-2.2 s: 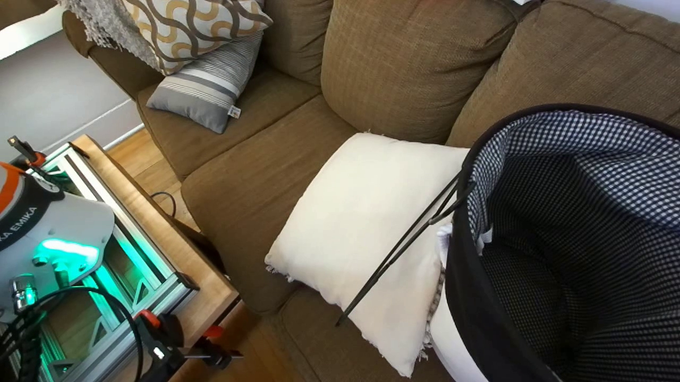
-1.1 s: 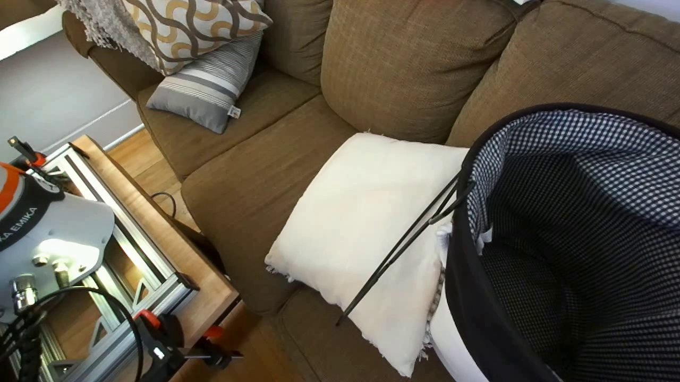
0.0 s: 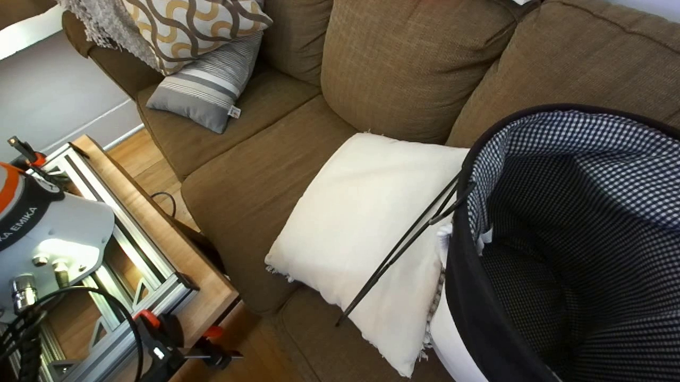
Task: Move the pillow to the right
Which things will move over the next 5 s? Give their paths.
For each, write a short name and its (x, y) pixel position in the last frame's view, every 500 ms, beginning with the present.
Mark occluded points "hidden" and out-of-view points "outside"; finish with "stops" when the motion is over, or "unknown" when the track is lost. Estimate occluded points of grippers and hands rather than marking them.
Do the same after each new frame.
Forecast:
wavy-patterned pillow with grey back: (192, 16) (192, 16) (192, 16) (191, 15) (189, 13) (188, 14) (187, 14) (186, 12) (188, 16) (204, 35) (245, 69)

